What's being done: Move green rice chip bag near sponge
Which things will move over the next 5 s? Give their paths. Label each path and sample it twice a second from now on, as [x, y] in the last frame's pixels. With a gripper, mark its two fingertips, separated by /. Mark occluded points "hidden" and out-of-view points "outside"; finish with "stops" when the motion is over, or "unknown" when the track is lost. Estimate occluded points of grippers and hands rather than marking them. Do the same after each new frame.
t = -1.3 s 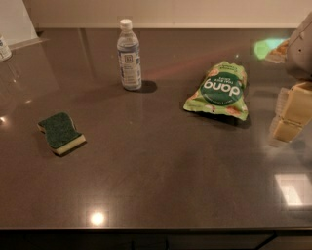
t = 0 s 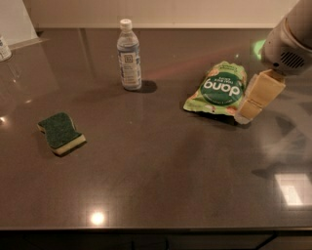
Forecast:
robot gripper: [240, 121]/[265, 58] [224, 110]/[267, 61] [211, 100]/[269, 66] [206, 94]/[270, 73] [201, 90]/[266, 77] [197, 88]/[262, 80] [197, 88]/[261, 82] [199, 90]/[257, 85] [203, 91]/[249, 88] [206, 92]/[244, 89] [207, 92]/[241, 89]

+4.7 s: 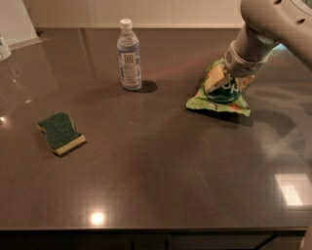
green rice chip bag: [221, 90] [221, 90] [221, 90] [221, 90] [221, 90] [221, 90] [221, 90] [220, 89] [223, 88] [216, 100] [211, 102]
robot gripper: [207, 92]/[242, 89] [207, 92]/[241, 89] [206, 92]/[240, 89] [206, 92]/[240, 89] [206, 92]/[240, 89] [206, 92]/[240, 89] [206, 92]/[240, 89] [207, 91]/[237, 86] [211, 89]/[237, 83] [208, 89]/[230, 86] [207, 88]/[229, 86]

